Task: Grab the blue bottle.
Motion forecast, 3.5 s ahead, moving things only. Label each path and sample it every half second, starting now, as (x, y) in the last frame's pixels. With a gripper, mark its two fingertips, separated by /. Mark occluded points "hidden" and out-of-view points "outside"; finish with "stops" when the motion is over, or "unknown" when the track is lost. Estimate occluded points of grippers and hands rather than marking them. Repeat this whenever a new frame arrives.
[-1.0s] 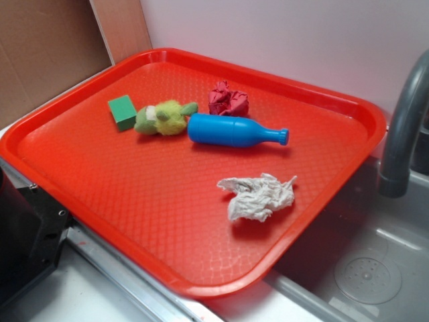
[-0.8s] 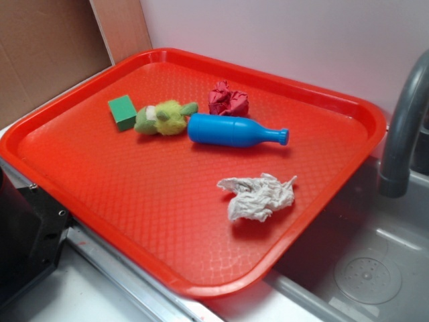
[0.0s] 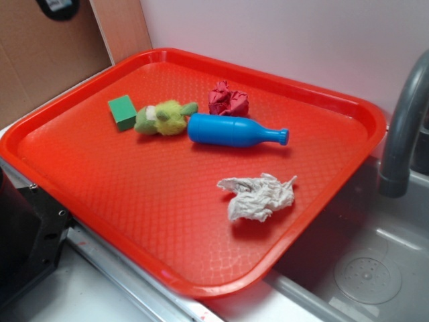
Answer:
blue plastic bottle: (233, 131) (233, 131) (233, 131) (240, 128) (250, 125) (249, 121) (215, 104) (173, 52)
green plush toy: (165, 118) (165, 118) (165, 118) (165, 118) (165, 118) (163, 119) (153, 122) (153, 122)
red crumpled paper: (228, 101) (228, 101) (228, 101) (229, 101) (229, 101) hidden hidden (202, 101)
robot's right gripper: outside/(75, 5) (144, 4)/(143, 40) (203, 55)/(194, 91) (236, 103)/(219, 136) (257, 114)/(237, 146) (258, 119)/(240, 146) (220, 102)/(215, 128) (157, 41)/(177, 60)

